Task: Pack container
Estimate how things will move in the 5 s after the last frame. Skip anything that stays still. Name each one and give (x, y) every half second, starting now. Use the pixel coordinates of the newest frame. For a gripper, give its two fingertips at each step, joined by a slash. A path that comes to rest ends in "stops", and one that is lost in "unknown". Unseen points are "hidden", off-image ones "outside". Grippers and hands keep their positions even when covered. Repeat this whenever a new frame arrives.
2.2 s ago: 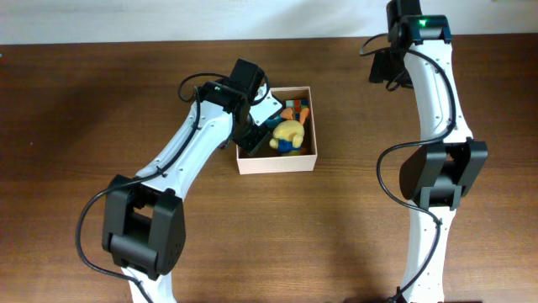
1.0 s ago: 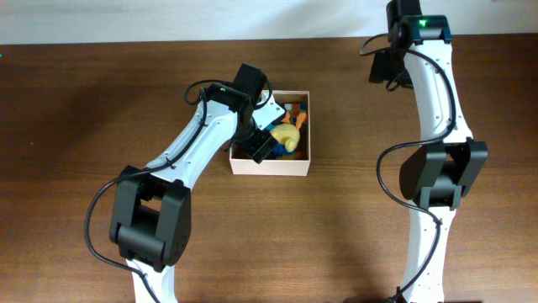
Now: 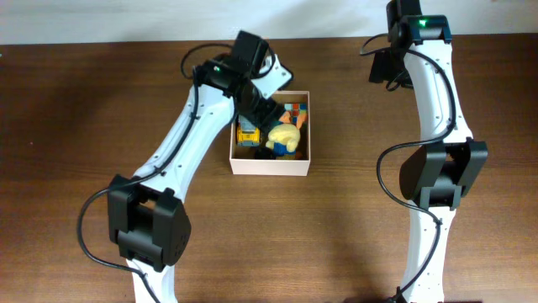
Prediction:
left gripper: (245, 115)/(266, 128) (190, 91)/(218, 103) (176, 101)/(205, 112) (138, 100)/(175, 105) (85, 94)/(139, 92) (91, 138)/(146, 132) (106, 184)/(158, 175) (117, 196)/(166, 188) stops

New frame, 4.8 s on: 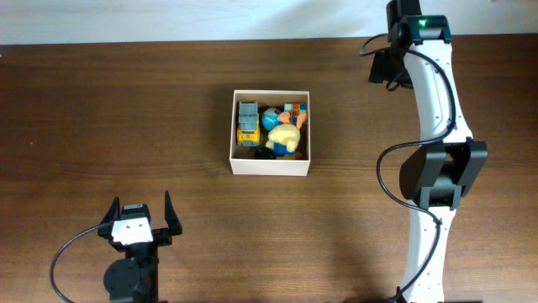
right gripper: (374, 79)/(409, 84) (373, 65)/(409, 70) (384, 49)/(431, 52) (399, 92)/(458, 90) (389, 156)/(448, 153) (379, 183)/(436, 177) (369, 189)/(424, 180) (367, 191)/(419, 182) (367, 192)/(418, 183) (370, 188)/(424, 179) (370, 188)/(424, 179)

